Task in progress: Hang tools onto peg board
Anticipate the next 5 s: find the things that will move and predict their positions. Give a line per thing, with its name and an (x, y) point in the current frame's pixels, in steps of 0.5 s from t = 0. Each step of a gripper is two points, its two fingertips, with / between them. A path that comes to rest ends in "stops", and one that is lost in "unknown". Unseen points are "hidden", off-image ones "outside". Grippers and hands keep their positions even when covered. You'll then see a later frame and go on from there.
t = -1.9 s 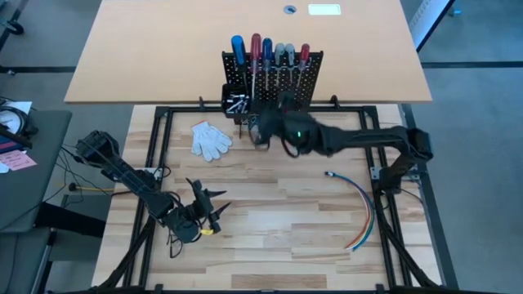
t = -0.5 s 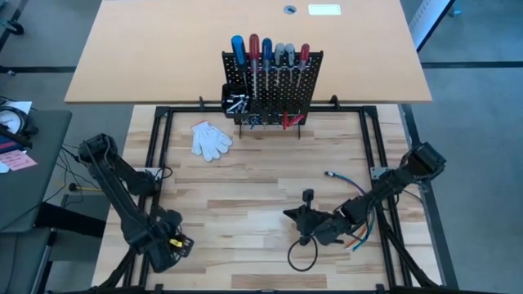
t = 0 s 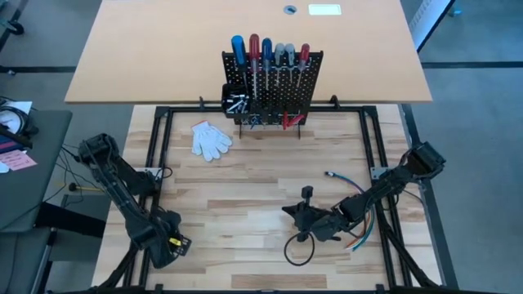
black-framed safety glasses: hidden (205, 226) (226, 203) (246, 200) (246, 194) (248, 197) stops
robot's left gripper: (169, 241)/(177, 245) (200, 235)/(200, 235) (225, 208)/(225, 208) (242, 201)/(242, 201) (243, 192)/(243, 192) (247, 196)/(247, 196) (247, 198)/(247, 206) (232, 192)/(233, 202) (227, 205)/(227, 215) (234, 201)/(236, 210) (239, 207)/(239, 212)
robot's right gripper: (283, 208)/(283, 208) (284, 211)/(284, 210) (283, 211)/(283, 210) (278, 202)/(280, 197) (271, 202)/(272, 189) (263, 201)/(263, 197) (262, 202)/(262, 201) stops

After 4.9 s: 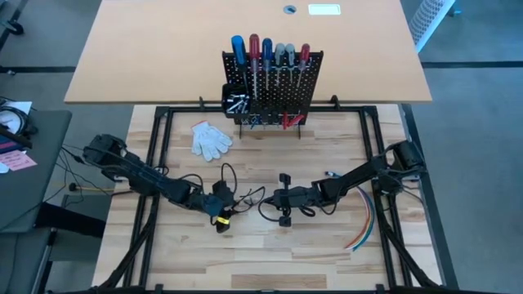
black-framed safety glasses: (248, 200) (249, 194) (250, 188) (251, 192) (251, 197) (251, 202) (250, 205) (251, 206) (250, 207) (248, 206) (244, 192)
robot's left gripper: (239, 206)/(240, 213) (235, 199)/(235, 200) (236, 187)/(236, 188) (243, 204)/(244, 207) (247, 206)/(247, 209) (244, 202)/(245, 206) (239, 201)/(239, 205) (239, 200)/(239, 208) (237, 199)/(238, 208) (227, 200)/(228, 209) (218, 194)/(220, 203)
robot's right gripper: (265, 202)/(265, 201) (269, 202)/(269, 201) (277, 204)/(277, 203) (267, 204)/(267, 203) (250, 189)/(250, 188) (253, 195)/(253, 194) (255, 191)/(256, 190) (262, 210)/(261, 199) (262, 210)/(261, 202) (259, 212)/(259, 209) (260, 205)/(260, 204)

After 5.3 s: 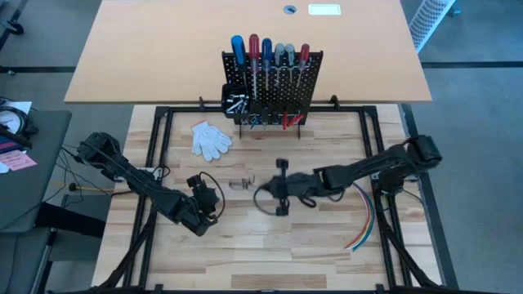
black-framed safety glasses: (242, 184) (242, 126) (232, 96) (225, 91) (231, 90) (234, 92) stops
robot's left gripper: (216, 190)/(219, 198) (230, 192)/(233, 201) (230, 189)/(234, 197) (230, 189)/(234, 197) (230, 189)/(233, 197) (230, 189)/(233, 197) (230, 191)/(233, 200) (235, 193)/(238, 202) (234, 167)/(236, 177) (206, 156)/(208, 165) (206, 161)/(208, 169)
robot's right gripper: (261, 188)/(261, 187) (255, 138)/(255, 136) (239, 112)/(240, 111) (235, 104)/(237, 102) (238, 101)/(242, 94) (239, 104)/(246, 92) (262, 174)/(261, 162) (313, 192)/(314, 188) (325, 187)/(324, 184) (324, 182)/(323, 180) (328, 192)/(326, 189)

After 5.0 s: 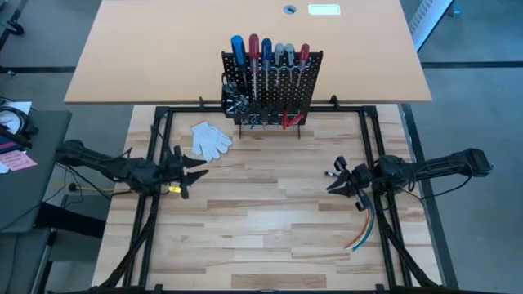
robot's left gripper: (206, 161)/(208, 169) (200, 159)/(201, 167) (204, 167)/(204, 175) (206, 170)/(206, 174) (206, 175)/(206, 175) (204, 155)/(204, 156) (203, 155)/(204, 156) (203, 155)/(204, 156) (203, 155)/(204, 156) (204, 159)/(204, 159) (207, 174)/(207, 174)
robot's right gripper: (328, 192)/(326, 189) (329, 194)/(327, 192) (328, 194)/(327, 192) (328, 195)/(326, 192) (326, 196)/(325, 194) (330, 202)/(329, 199) (339, 194)/(337, 191) (330, 176)/(329, 174) stops

